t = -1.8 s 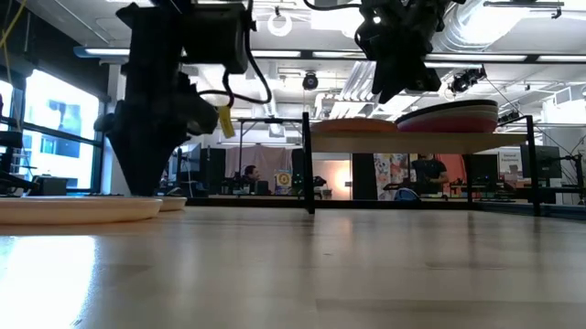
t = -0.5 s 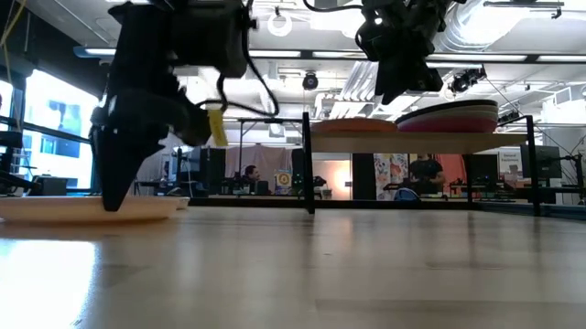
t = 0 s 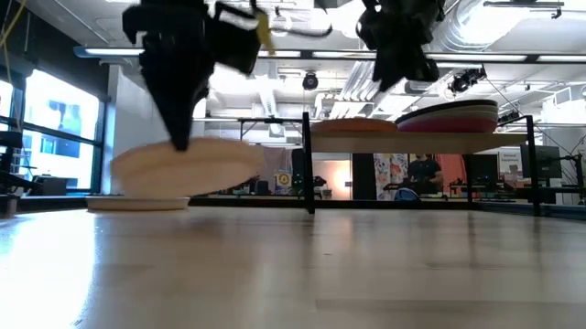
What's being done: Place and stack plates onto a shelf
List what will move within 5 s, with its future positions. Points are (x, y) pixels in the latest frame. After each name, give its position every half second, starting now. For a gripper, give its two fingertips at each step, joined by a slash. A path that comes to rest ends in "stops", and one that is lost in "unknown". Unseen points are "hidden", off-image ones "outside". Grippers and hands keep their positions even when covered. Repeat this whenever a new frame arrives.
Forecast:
peach plate: (188, 167) (274, 104) (295, 94) (311, 86) (320, 81) (326, 78) (329, 77) (329, 75) (337, 87) (347, 98) (349, 101)
robot's left gripper: (182, 152)/(182, 152) (236, 103)/(236, 103) (247, 99)/(247, 99) (254, 96)/(254, 96) (274, 92)/(274, 92) (279, 89)/(279, 90) (285, 93)/(281, 96) (283, 81)/(281, 89) (277, 60)/(276, 67) (270, 59)/(271, 65) (270, 60)/(272, 65)
robot's right gripper: (376, 83)/(381, 90) (362, 69)/(366, 75) (362, 72)/(367, 78) (361, 73)/(367, 79) (361, 73)/(367, 79) (364, 77)/(365, 78) (364, 77)/(364, 77) (367, 83)/(367, 83) (372, 92)/(372, 92) (383, 101)/(383, 101) (389, 105)/(389, 105)

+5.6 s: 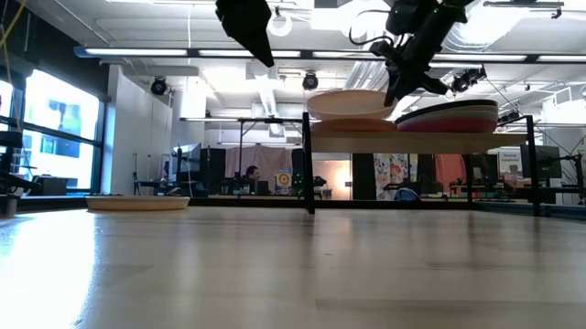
peach plate: (351, 105) (353, 115) (354, 121) stops
robot's left gripper: (270, 60)/(272, 65) (270, 60)/(272, 65) (270, 60)/(272, 65) (271, 67)/(273, 70) (271, 67)/(273, 70) (271, 67)/(273, 70) (269, 68)/(271, 71) (239, 86)/(243, 86) stops
robot's right gripper: (387, 106)/(387, 106) (384, 105)/(388, 107) (382, 102)/(386, 105) (389, 101)/(393, 104) (390, 110)/(395, 113) (384, 117)/(388, 120) (392, 98)/(396, 101) (475, 79)/(475, 84) outside outside outside

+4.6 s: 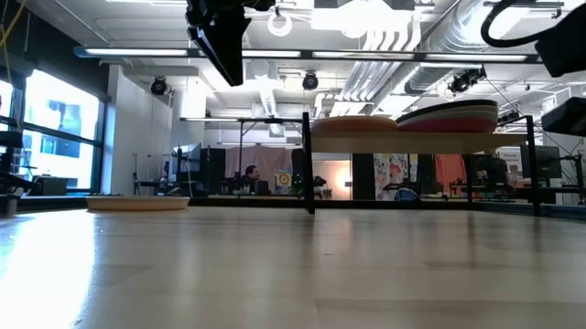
grey-green plate: hidden hidden hidden hidden hidden hidden hidden (517, 122) (440, 90) (361, 64) (351, 90)
robot's right gripper: outside outside outside outside outside outside outside (532, 132)/(532, 132) (415, 58)/(415, 58) (396, 60)/(396, 60) (385, 90)/(385, 90)

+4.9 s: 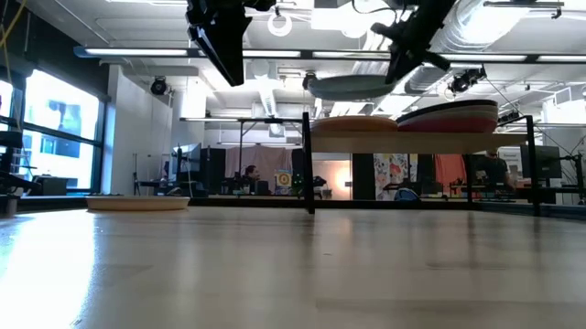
grey-green plate: (352, 88) (351, 100) (351, 111) (354, 113) (353, 117) stops
robot's right gripper: (387, 84)/(387, 84) (387, 100)/(387, 100) (384, 107)/(384, 107) (382, 106)/(386, 108) (373, 99)/(381, 104) (387, 102)/(394, 107) (386, 104)/(394, 109) (386, 108)/(393, 112) (383, 105)/(391, 109) (386, 118)/(394, 121) (390, 117)/(397, 120)

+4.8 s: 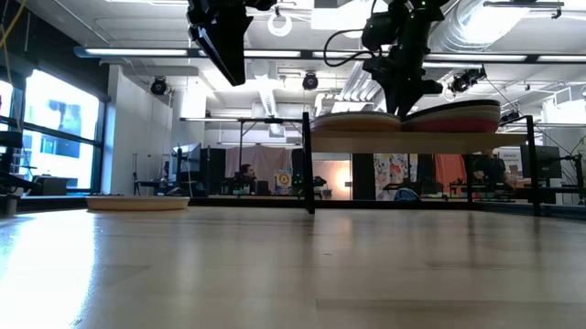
beige plate: (138, 203) (138, 203) (138, 203) (138, 203) (138, 203) (138, 203) (138, 203) (132, 203) (161, 166) (219, 115) (275, 71)
robot's left gripper: (238, 85)/(242, 85) (216, 116)/(219, 118) (166, 162)/(170, 167) (150, 180)/(155, 185) (154, 187)/(159, 191) (147, 198)/(151, 203) (145, 204)/(149, 209) (140, 205)/(140, 205) (156, 175)/(156, 175) (219, 104)/(219, 104) (248, 73)/(248, 73)
robot's right gripper: (391, 118)/(398, 121) (384, 102)/(391, 107) (390, 81)/(396, 87) (397, 82)/(402, 87) (397, 82)/(402, 87) (397, 82)/(402, 87) (397, 82)/(402, 87) (397, 82)/(401, 87) (397, 82)/(402, 87) (406, 74)/(412, 80) (386, 43)/(393, 51)

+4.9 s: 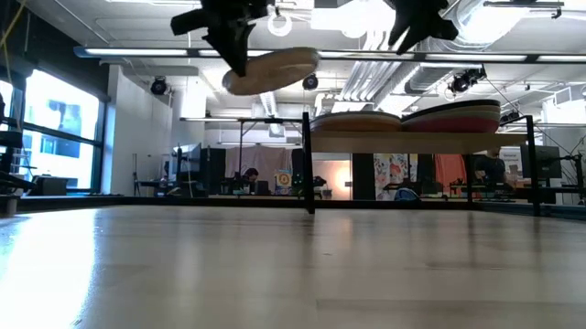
beige plate: (271, 71) (290, 71) (308, 71) (320, 70) (327, 70) (334, 72) (341, 80) (348, 87) (353, 98) (355, 110) (355, 114)
robot's left gripper: (244, 76)/(244, 76) (262, 62)/(262, 62) (277, 83)/(277, 83) (277, 83)/(277, 83) (282, 81)/(282, 81) (288, 79)/(285, 81) (288, 78)/(286, 83) (285, 74)/(286, 78) stops
robot's right gripper: (391, 48)/(398, 54) (382, 39)/(390, 47) (375, 45)/(383, 53) (367, 63)/(376, 70) (369, 71)/(371, 72) (370, 71)/(370, 72) (374, 77)/(374, 77) (380, 87)/(380, 87) (392, 96)/(392, 96) (389, 110)/(389, 110) (391, 115)/(392, 116)

